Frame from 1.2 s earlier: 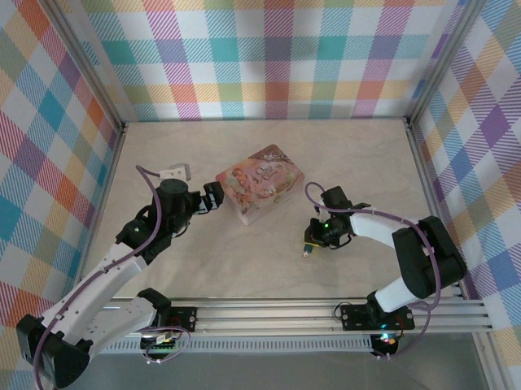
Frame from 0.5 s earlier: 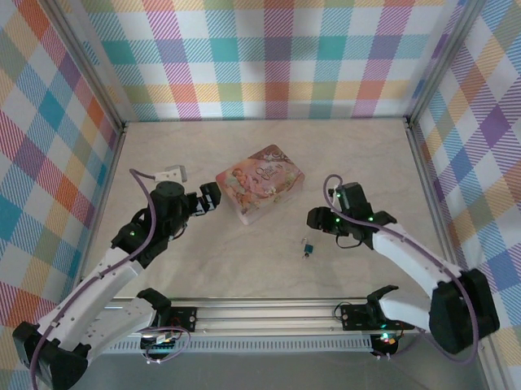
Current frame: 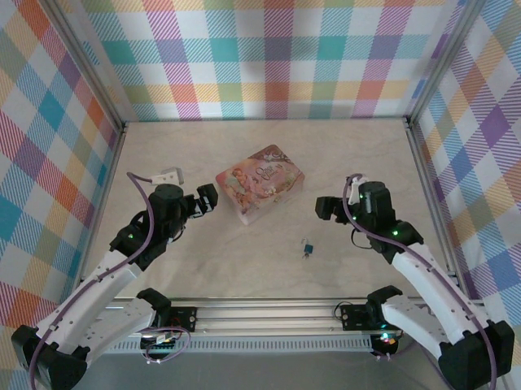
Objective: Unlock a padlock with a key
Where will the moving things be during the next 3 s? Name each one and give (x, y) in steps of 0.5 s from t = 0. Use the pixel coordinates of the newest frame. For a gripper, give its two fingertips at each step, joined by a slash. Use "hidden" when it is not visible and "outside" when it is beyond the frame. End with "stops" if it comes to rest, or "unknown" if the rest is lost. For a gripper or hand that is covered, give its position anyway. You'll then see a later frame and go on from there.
robot's left gripper: (179, 191)/(209, 185) (158, 187)/(190, 180) (140, 194)/(171, 185) (145, 198)/(175, 192) (151, 197)/(180, 192) (155, 196)/(184, 191) (159, 188)/(187, 184)
robot's right gripper: (323, 197)/(350, 198) (346, 189)/(379, 189) (359, 198)/(389, 202) (352, 191)/(379, 192) (348, 182)/(375, 183) stops

